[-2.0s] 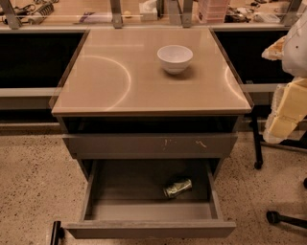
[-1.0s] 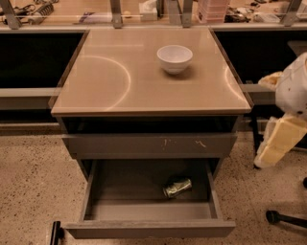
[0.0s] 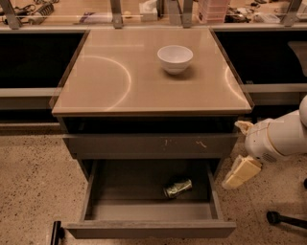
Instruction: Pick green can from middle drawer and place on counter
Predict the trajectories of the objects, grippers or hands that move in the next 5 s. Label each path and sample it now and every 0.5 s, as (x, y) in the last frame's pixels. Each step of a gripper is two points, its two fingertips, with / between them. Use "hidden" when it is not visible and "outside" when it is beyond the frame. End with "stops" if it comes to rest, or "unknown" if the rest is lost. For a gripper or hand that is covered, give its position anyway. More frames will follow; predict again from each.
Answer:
robot gripper with tan fingers: (225, 186)/(235, 123) (225, 197)/(240, 140) (218, 203)/(233, 151) (207, 205)/(220, 159) (196, 207)/(207, 167) (195, 206)/(206, 166) (194, 204)/(205, 166) (189, 199)/(203, 163) (189, 200)/(203, 163) (183, 198)/(198, 162) (178, 199)/(192, 163)

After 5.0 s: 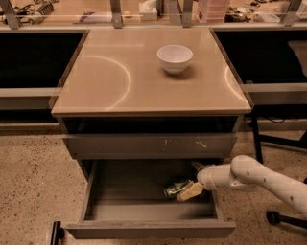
robot gripper with tan fingers: (178, 199)/(192, 163) (174, 203)/(186, 167) (170, 205)/(180, 168) (170, 206)/(180, 168) (170, 204)/(178, 171) (170, 201)/(176, 176) (169, 198)/(175, 180) (169, 198)/(174, 181) (169, 198)/(174, 181) (172, 198)/(180, 178) (174, 196)/(183, 176)

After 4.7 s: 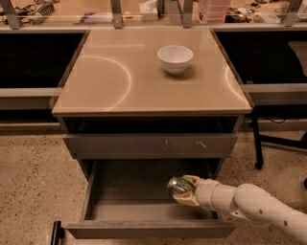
green soda can: (182, 187) (183, 186) (189, 179) (195, 168) (201, 154) (201, 153) (202, 136) (204, 111) (204, 92) (203, 79) (207, 73)
robot gripper with tan fingers: (174, 197)/(183, 177) (174, 196)/(184, 175) (179, 190)/(189, 168) (185, 180)/(194, 156) (189, 166)/(199, 141) (189, 166)/(199, 140) (190, 151)/(201, 122) (191, 127)/(202, 94) (192, 109)/(202, 76) (191, 96)/(202, 63) (196, 89)/(207, 58)

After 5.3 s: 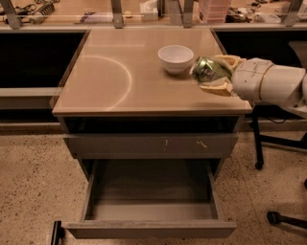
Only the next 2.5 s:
green soda can: (212, 72) (217, 73) (217, 77) (215, 76) (217, 76) (218, 75)
robot gripper with tan fingers: (200, 87)/(213, 56) (206, 87)/(220, 60) (206, 89)/(222, 64) (204, 87)/(220, 64) (204, 89)/(222, 63) (204, 90)/(224, 63)

